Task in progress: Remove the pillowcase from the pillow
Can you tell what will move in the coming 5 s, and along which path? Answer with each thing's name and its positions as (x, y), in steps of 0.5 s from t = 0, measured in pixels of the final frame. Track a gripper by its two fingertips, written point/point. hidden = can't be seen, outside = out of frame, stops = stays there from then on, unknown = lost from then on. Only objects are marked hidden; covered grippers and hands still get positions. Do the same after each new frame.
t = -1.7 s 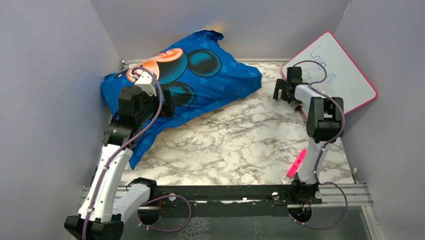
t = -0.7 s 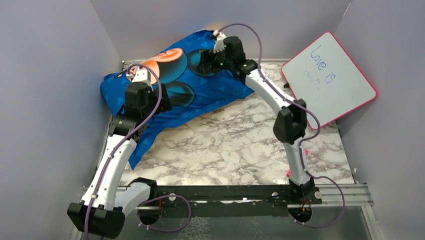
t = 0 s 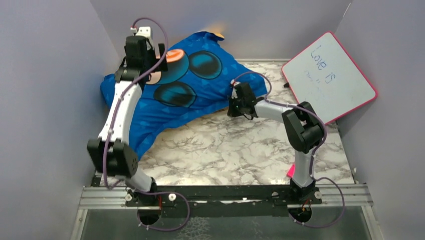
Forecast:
blue and yellow Mickey pillowcase: (178, 89) (180, 93) (196, 108) (206, 116) (208, 120) (204, 120) (186, 99) (173, 80) (186, 98) (196, 113) (195, 116)
robot's left gripper: (142, 63)/(163, 62) (164, 76)/(166, 76) (194, 94)/(194, 94) (172, 80)/(189, 82) (187, 85)/(196, 86) (191, 92)/(191, 92) (181, 56)/(181, 56) (205, 96)/(207, 97) (187, 84)/(206, 93) (163, 112)/(184, 110) (152, 106)/(170, 101)
robot's right gripper: (228, 115)/(228, 115) (221, 82)/(236, 79) (217, 61)/(231, 61) (234, 75)/(234, 75) (231, 77)/(231, 77) (225, 67)/(235, 64) (239, 90)/(250, 88) (243, 98)/(254, 99) (246, 76)/(261, 75) (231, 103)/(231, 103) (228, 121)/(230, 120)

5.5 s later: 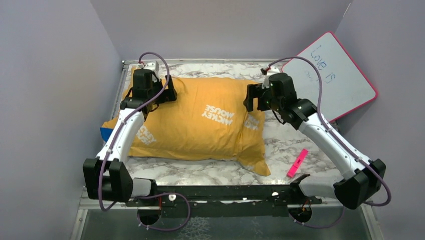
blue and yellow Mickey pillowcase: (194, 119) (184, 123) (183, 122) (187, 122) (200, 119) (211, 117) (211, 116) (210, 115) (208, 112) stops
robot's left gripper: (158, 96)/(177, 93) (157, 101)/(175, 100) (141, 114)/(161, 106) (163, 145)/(178, 136) (179, 128)/(186, 124) (177, 106)/(188, 102) (182, 112)/(196, 113) (219, 120)/(231, 132) (219, 120)/(225, 125) (218, 118)/(220, 119) (213, 115)/(218, 118)
robot's right gripper: (244, 103)/(261, 99) (228, 117)/(229, 117) (229, 96)/(243, 93) (206, 100)/(213, 96) (230, 105)/(230, 105) (237, 104)/(249, 101) (246, 125)/(263, 124) (250, 135)/(256, 136) (245, 118)/(252, 119) (241, 124)/(254, 126) (236, 131)/(247, 133)

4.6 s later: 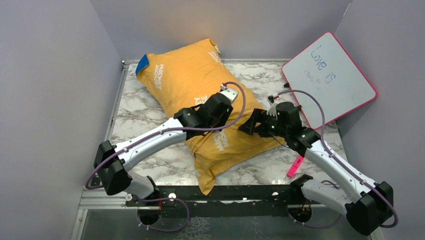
robot's left gripper: (216, 117)/(222, 120) (212, 114)/(218, 117) (214, 115)/(214, 115) (220, 119)/(220, 119) (221, 119)/(221, 119) (212, 111)/(212, 111) (210, 109)/(210, 109) (210, 114)/(210, 114) (208, 113)/(208, 113) (207, 105)/(218, 112) (247, 97)/(257, 112)
robot's right gripper: (239, 128)/(251, 130) (236, 131)/(247, 133) (235, 128)/(246, 130) (231, 119)/(243, 124) (224, 119)/(235, 124) (238, 134)/(239, 134) (245, 136)/(246, 136) (241, 117)/(253, 118) (262, 120)/(265, 121) (264, 121)/(267, 122) (266, 120)/(270, 121)

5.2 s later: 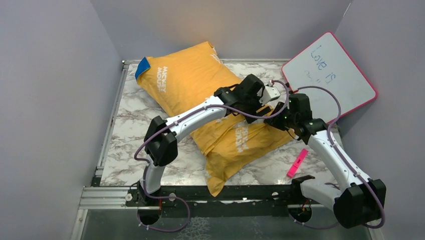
robot's left gripper: (248, 104)/(256, 117) (248, 89)/(249, 89) (241, 89)/(241, 89) (241, 90)/(241, 90) (237, 91)/(237, 91) (231, 86)/(237, 89) (214, 83)/(229, 91) (216, 110)/(228, 119) (219, 115)/(219, 115) (213, 105)/(224, 111) (222, 129)/(234, 138)
robot's right gripper: (266, 121)/(269, 122) (267, 123)/(269, 124) (265, 108)/(271, 112) (267, 112)/(269, 113) (274, 113)/(274, 113) (270, 94)/(284, 103) (251, 113)/(259, 124) (232, 131)/(237, 135) (248, 147)/(248, 147) stops

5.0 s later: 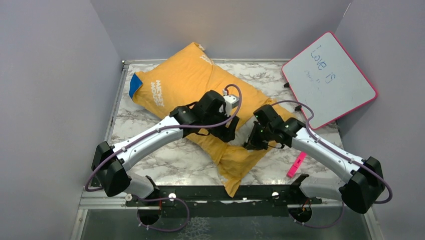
robot's left gripper: (222, 129)/(234, 138) (215, 118)/(215, 118) (210, 121)/(210, 121) (205, 114)/(218, 119) (225, 137)/(237, 140) (224, 128)/(234, 130) (207, 107)/(207, 107) (201, 107)/(206, 109) (188, 103)/(207, 105) (223, 132)/(237, 135) (221, 128)/(237, 129)
robot's right gripper: (245, 147)/(246, 147) (248, 149)/(248, 149) (249, 160)/(249, 160) (249, 155)/(250, 155) (249, 155)/(249, 155) (249, 154)/(249, 154) (249, 154)/(249, 154) (247, 149)/(247, 149) (246, 144)/(246, 144) stops

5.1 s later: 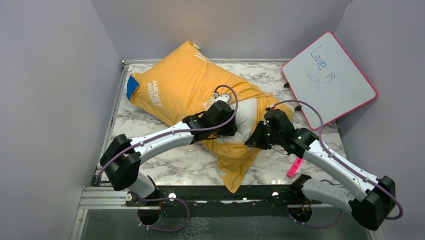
robot's left gripper: (225, 127)/(235, 128) (230, 126)/(230, 126) (227, 125)/(227, 125) (226, 123)/(226, 123) (226, 119)/(226, 119) (226, 119)/(226, 119) (227, 120)/(227, 120) (229, 115)/(229, 115) (227, 116)/(227, 116) (224, 118)/(224, 118) (222, 122)/(222, 122)
robot's right gripper: (246, 144)/(247, 144) (232, 146)/(243, 139) (226, 140)/(232, 129) (226, 141)/(228, 136) (231, 151)/(235, 144) (232, 140)/(242, 144) (235, 145)/(235, 145) (248, 156)/(248, 156) (250, 153)/(250, 153) (247, 148)/(251, 150) (246, 115)/(259, 120)

